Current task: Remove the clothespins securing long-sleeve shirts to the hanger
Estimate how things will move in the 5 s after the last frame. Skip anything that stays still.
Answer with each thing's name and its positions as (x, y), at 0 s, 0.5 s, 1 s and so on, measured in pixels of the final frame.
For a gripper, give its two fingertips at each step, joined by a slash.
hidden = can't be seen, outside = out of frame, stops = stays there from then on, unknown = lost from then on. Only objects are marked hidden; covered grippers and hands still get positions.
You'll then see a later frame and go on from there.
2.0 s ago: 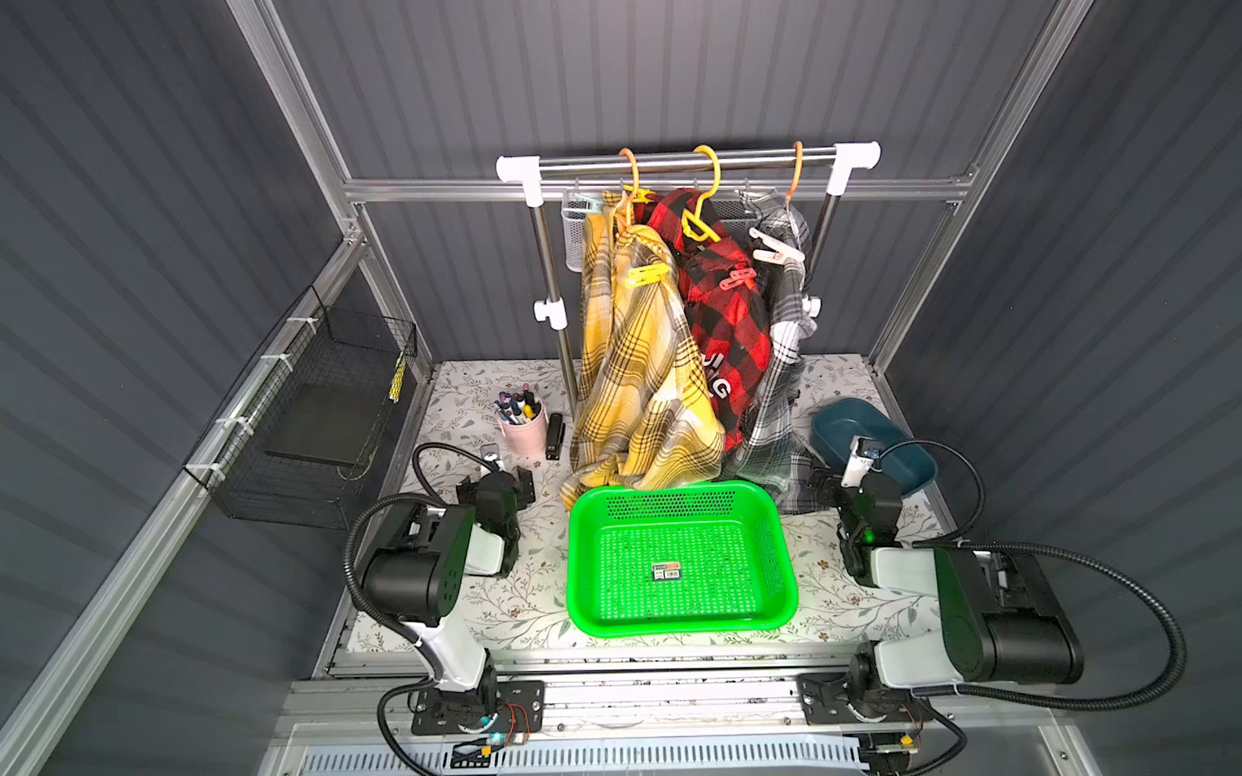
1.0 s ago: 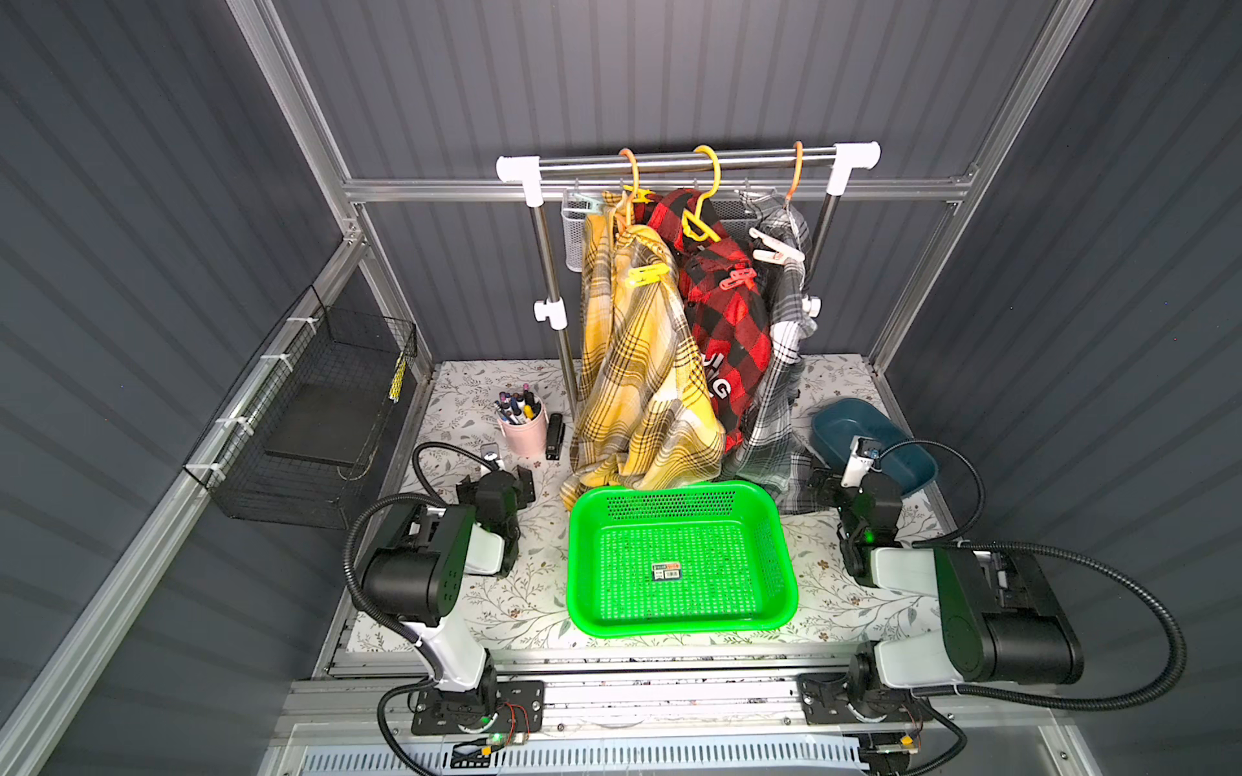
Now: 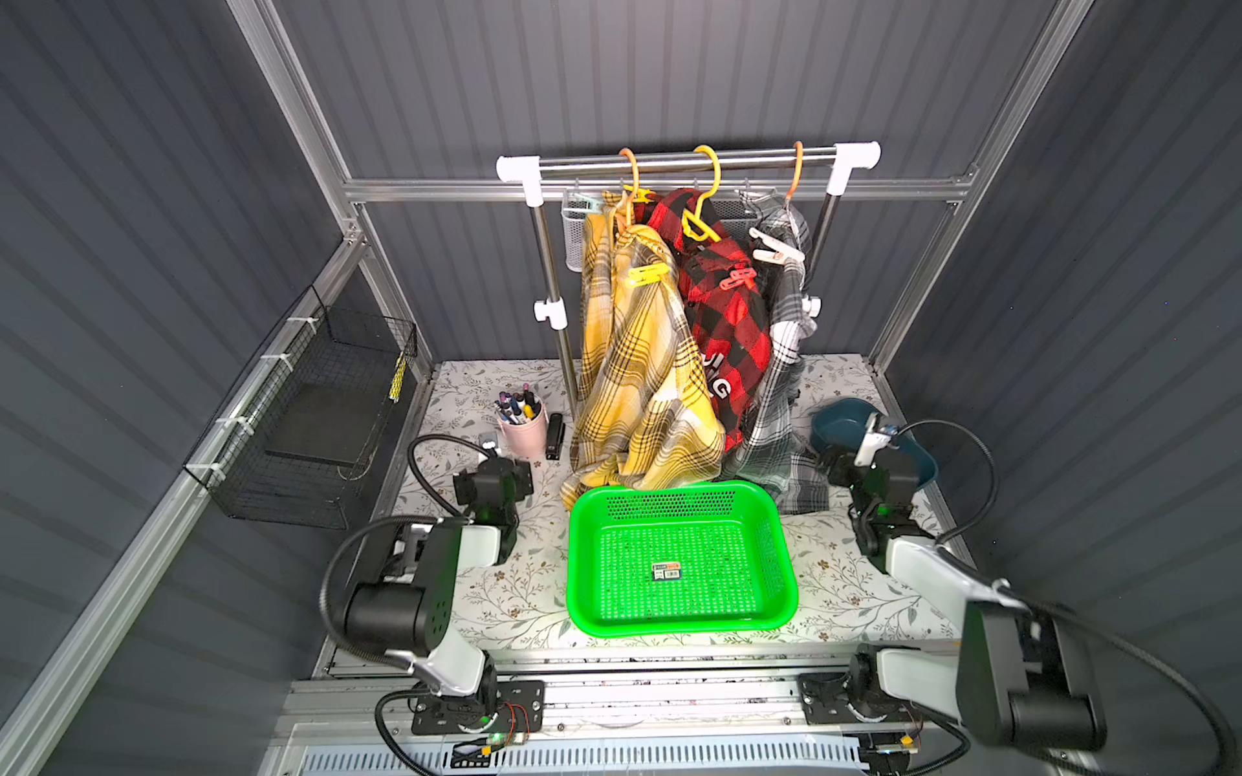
yellow plaid shirt: (642, 372) (642, 372) (642, 372) (642, 372) (642, 372) (642, 372) (642, 372) (644, 368) (649, 362) (658, 349) (671, 349)
orange plastic hanger: (627, 219) (627, 219) (627, 219) (627, 219) (627, 219) (627, 219) (627, 219) (628, 219) (629, 213) (637, 188) (654, 200)
yellow clothespin: (648, 274) (648, 274) (648, 274) (648, 274) (648, 274) (648, 274) (648, 274) (661, 267) (664, 250) (673, 221) (706, 235)
robot's left gripper: (469, 471)/(515, 463) (472, 403)/(521, 392) (484, 397)/(532, 387) (480, 396)/(528, 385) (479, 395)/(528, 384) (483, 395)/(531, 385) (484, 395)/(532, 385) (486, 395)/(534, 386) (493, 394)/(540, 386) (501, 389)/(546, 383) (513, 384)/(555, 379)
robot's right gripper: (827, 439)/(875, 449) (840, 416)/(890, 427) (731, 532)/(772, 506) (730, 457)/(781, 425) (702, 367)/(759, 335) (669, 330)/(720, 307) (655, 323)/(694, 307) (675, 311)/(682, 309) (682, 283)/(689, 280) (692, 251)/(700, 247) (725, 266)/(733, 262)

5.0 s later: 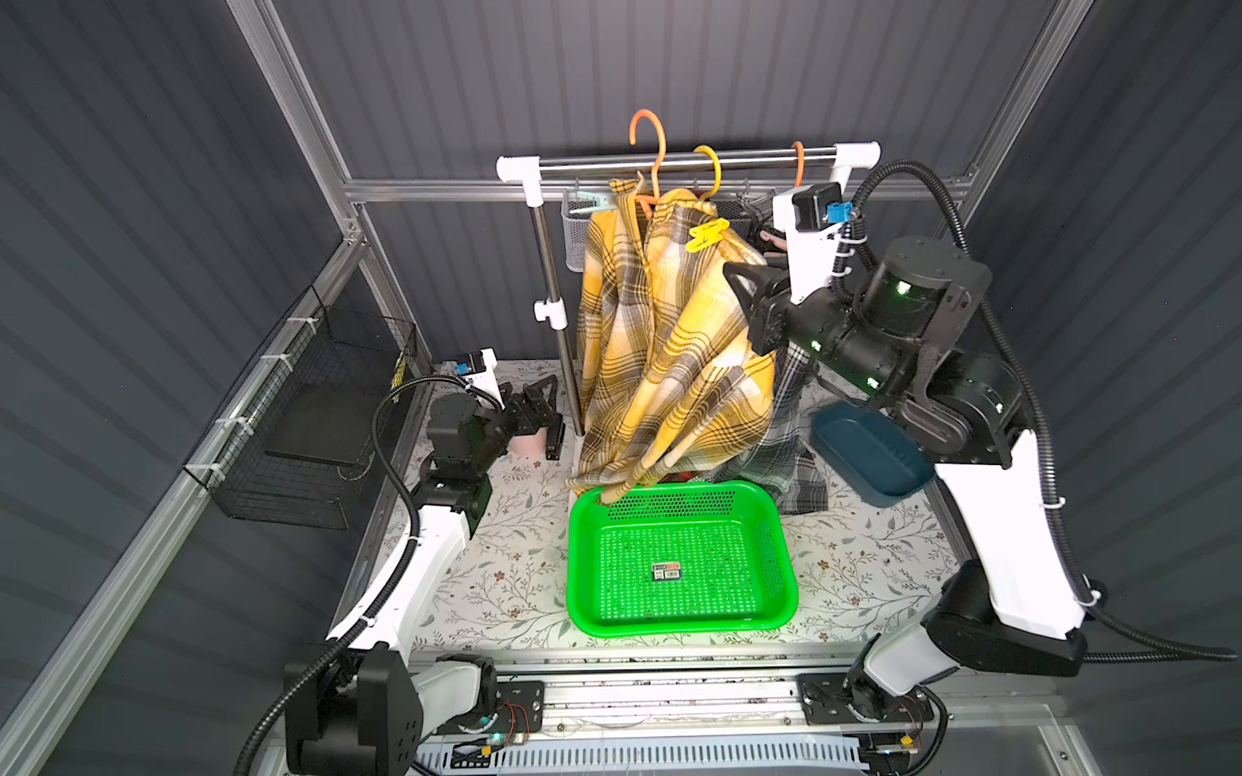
yellow plaid shirt: (671, 349) (679, 376) (681, 387) (683, 397) (685, 407) (692, 385) (688, 371) (677, 357) (666, 326) (668, 336) (676, 407)
orange plastic hanger: (654, 200) (671, 252) (662, 264) (653, 275) (644, 287) (643, 251) (636, 224) (626, 197) (622, 149) (619, 142) (636, 247)
yellow clothespin: (706, 235) (741, 295) (733, 305) (725, 314) (716, 324) (733, 293) (735, 272) (732, 251) (741, 210) (749, 199) (747, 294)
light blue clothespin: (590, 202) (600, 248) (588, 261) (576, 273) (565, 285) (551, 252) (535, 226) (515, 197) (492, 144) (486, 144) (523, 247)
robot's left gripper: (513, 384)/(555, 379) (543, 379)/(579, 378) (563, 356)/(600, 363) (581, 346)/(592, 349) (568, 339)/(603, 349) (573, 332)/(607, 345) (583, 308)/(601, 318) (591, 280)/(592, 281) (586, 227)/(586, 227) (590, 226)/(590, 226) (628, 327)/(628, 327)
robot's right gripper: (725, 266)/(733, 262) (759, 323)/(765, 318) (775, 358)/(781, 352) (776, 364)/(781, 358) (735, 350)/(740, 344) (757, 309)/(763, 302) (758, 311)/(763, 303) (744, 284)/(749, 276) (754, 239)/(760, 230) (761, 222)/(767, 212) (763, 317)/(768, 310)

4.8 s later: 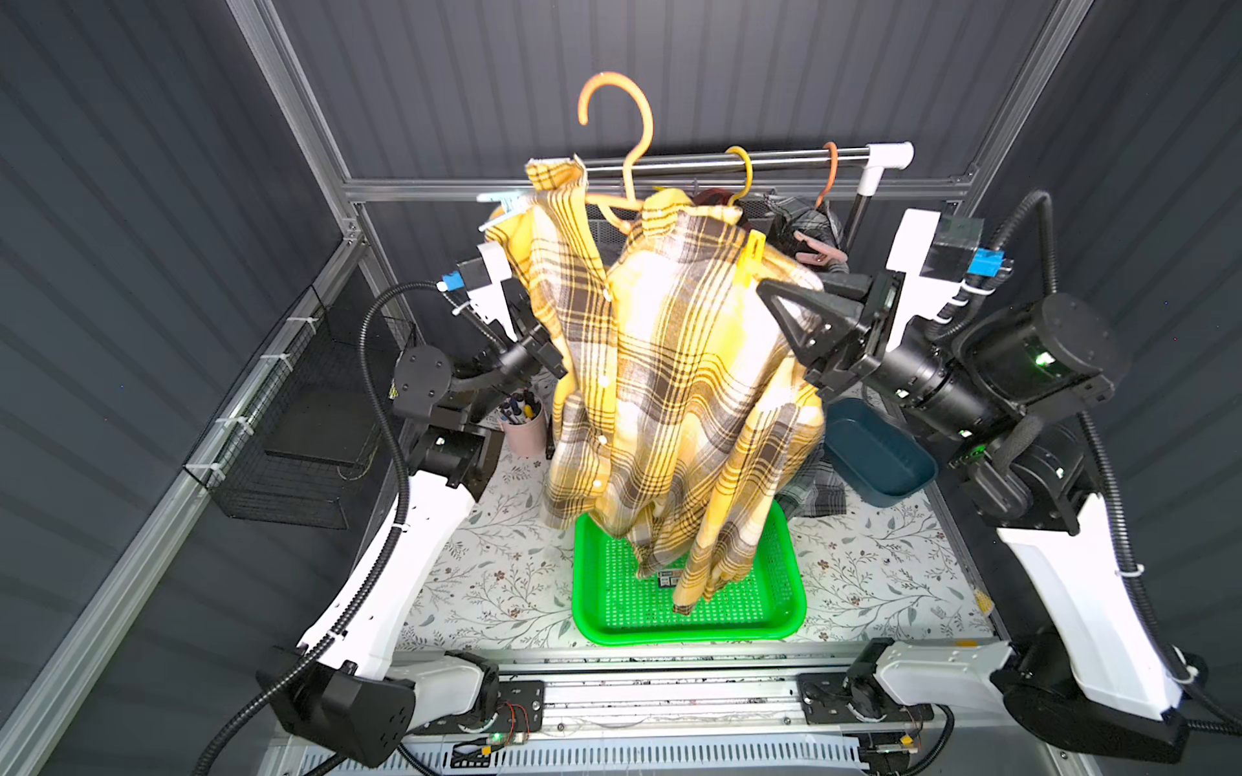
yellow plaid shirt: (671, 382) (682, 444) (690, 502) (688, 520) (685, 528) (685, 531) (685, 532) (683, 528) (680, 525) (674, 525) (664, 524)
orange plastic hanger: (629, 206) (646, 309) (655, 401) (657, 426) (656, 435) (651, 438) (647, 440) (645, 433) (643, 430) (639, 436) (629, 439)
yellow clothespin: (751, 258) (742, 348) (729, 428) (721, 453) (718, 461) (713, 462) (711, 462) (711, 455) (711, 449) (707, 447) (695, 451)
light blue clothespin: (505, 206) (551, 309) (580, 403) (589, 423) hidden hidden hidden hidden hidden hidden (553, 448)
robot's left gripper: (599, 282)/(599, 282) (657, 384)/(657, 384) (637, 465)/(638, 465) (591, 492)/(619, 492) (572, 444)/(608, 446) (630, 413)/(655, 417) (649, 407)/(670, 412) (663, 404)/(669, 406) (657, 403)/(659, 404) (652, 413)/(654, 415) (644, 417)/(646, 418)
robot's right gripper: (759, 282)/(764, 273) (769, 369)/(773, 364) (739, 445)/(742, 441) (732, 473)/(735, 469) (732, 479)/(736, 475) (730, 480)/(733, 476) (725, 481)/(728, 477) (724, 478)/(727, 474) (722, 482)/(736, 464) (738, 476)/(764, 442) (719, 486)/(745, 445)

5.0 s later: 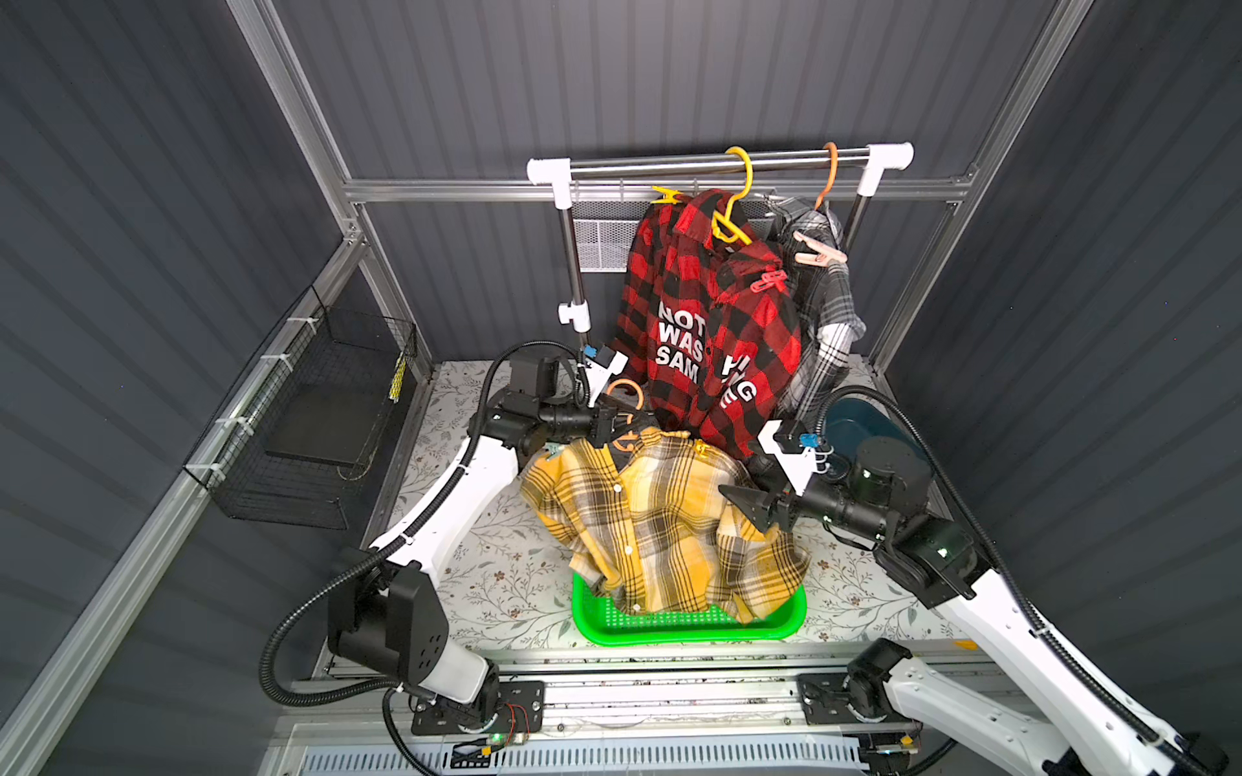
yellow clothespin: (695, 450) (695, 458) (695, 462) (695, 462) (696, 463) (712, 464) (773, 490) (849, 498) (883, 470) stops
robot's right gripper: (722, 485)/(747, 444) (704, 473)/(732, 431) (688, 472)/(712, 429) (687, 469)/(705, 437) (691, 461)/(700, 445) (703, 444)/(704, 443) (776, 478)/(777, 477) (867, 483)/(868, 483) (899, 453)/(900, 454) (889, 407)/(920, 427) (791, 379)/(830, 364)

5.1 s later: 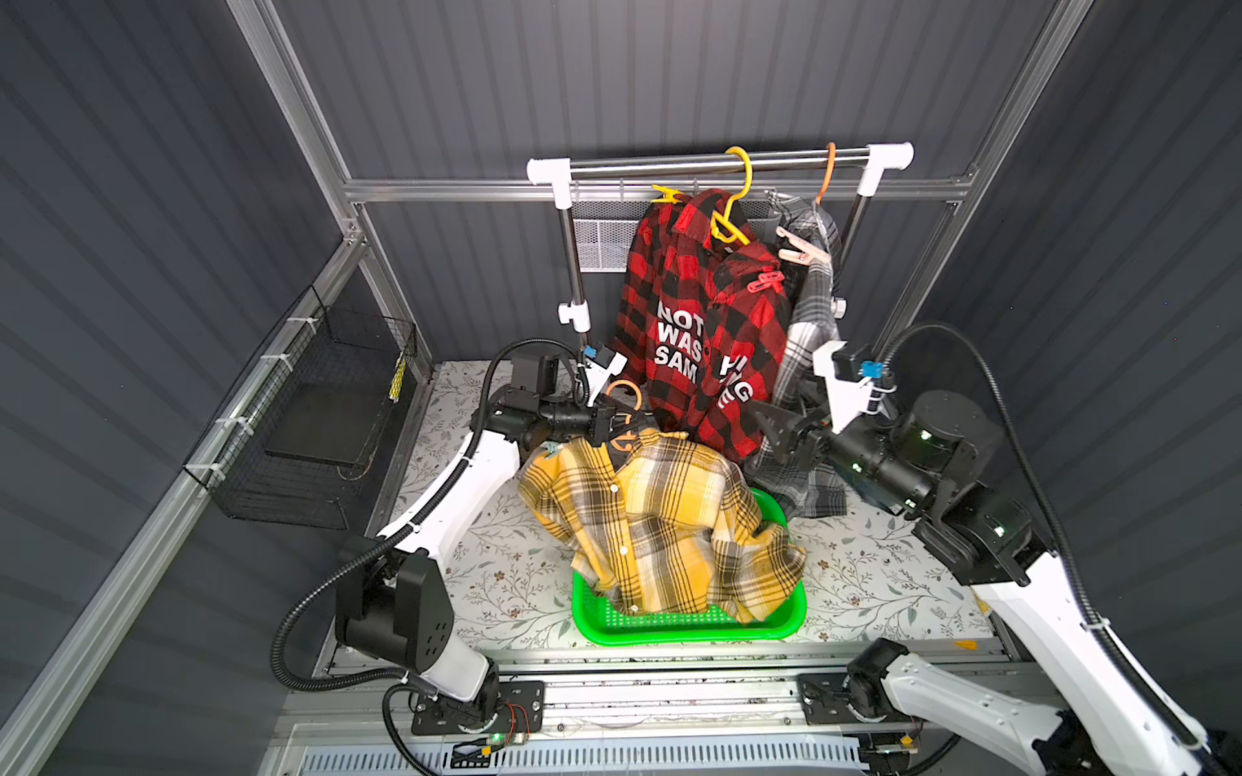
orange plastic hanger: (625, 438) (625, 438) (624, 438) (628, 439) (640, 440) (667, 432) (676, 431) (676, 432) (675, 433) stops
light blue clothespin: (549, 448) (548, 448) (545, 449) (543, 450) hidden (600, 413) (597, 412) stops
red plaid shirt: (702, 326) (684, 319) (670, 316) (663, 315) (666, 317) (673, 320) stops
robot's left gripper: (642, 417)/(643, 418) (641, 417)/(642, 419) (640, 416)/(641, 418) (641, 414)/(642, 416) (635, 402)/(646, 422) (586, 373)/(607, 403) (577, 383)/(595, 418) (587, 390)/(597, 425) (594, 396)/(596, 419) (595, 403)/(595, 412) (592, 392)/(593, 399)
robot's right gripper: (752, 401)/(789, 375) (689, 433)/(720, 400) (676, 460)/(699, 431) (682, 463)/(695, 448) (695, 471)/(698, 468) (723, 471)/(726, 469) (736, 473)/(738, 471) (732, 476)/(735, 474) stops

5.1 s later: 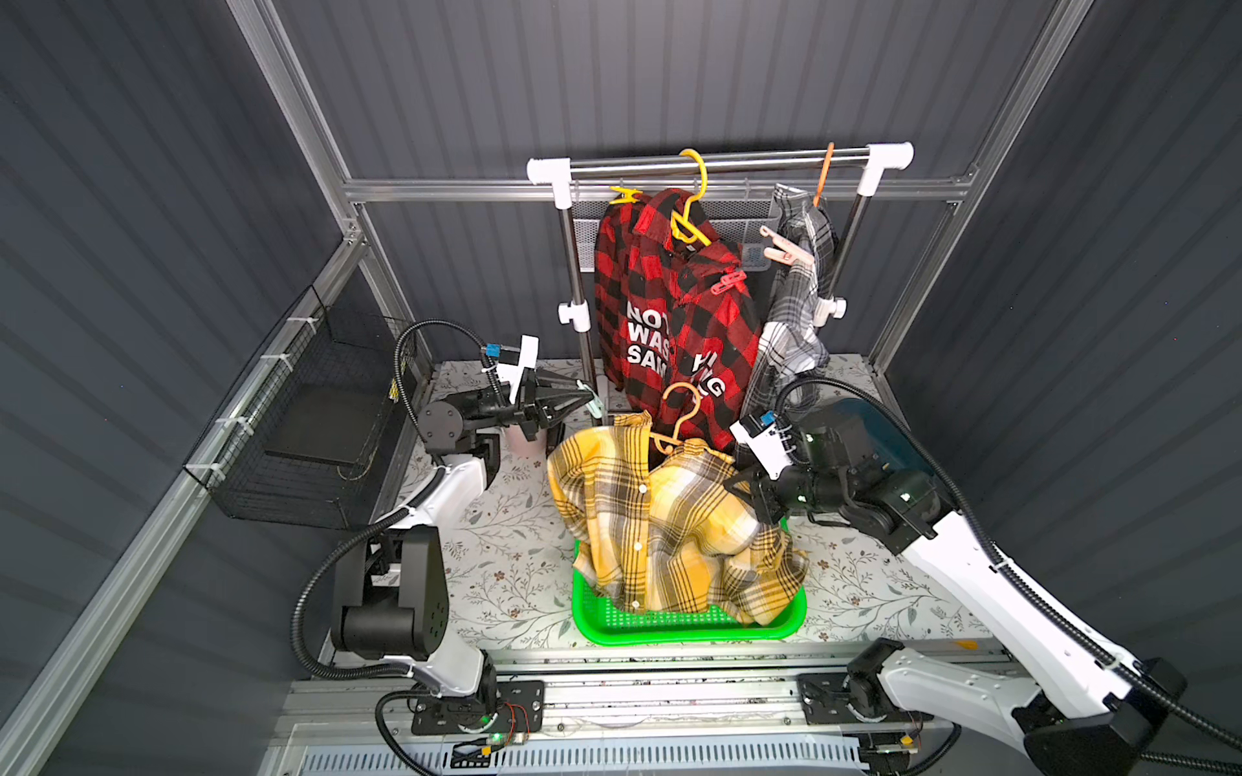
orange plastic hanger: (671, 442) (677, 485) stops
light blue clothespin: (592, 404) (600, 390) (602, 398) (595, 404) (591, 404) (590, 404) (590, 404) (590, 404) (597, 404) (640, 434) (722, 473)
robot's left gripper: (591, 388)/(592, 395) (596, 370)/(599, 375) (597, 380)/(601, 383) (586, 385)/(591, 387) (584, 385)/(590, 386) (585, 386)/(590, 388) (586, 388)/(591, 390) (587, 389)/(592, 390) (584, 387)/(595, 389) (551, 377)/(588, 384) (529, 373)/(576, 378)
robot's right gripper: (726, 484)/(728, 481) (727, 500)/(746, 489) (694, 489)/(722, 462) (623, 443)/(653, 416) (593, 423)/(619, 400) (586, 414)/(610, 397) (587, 407)/(606, 394) (583, 408)/(596, 398) (586, 405)/(591, 401) (626, 440)/(631, 436) (718, 499)/(724, 496)

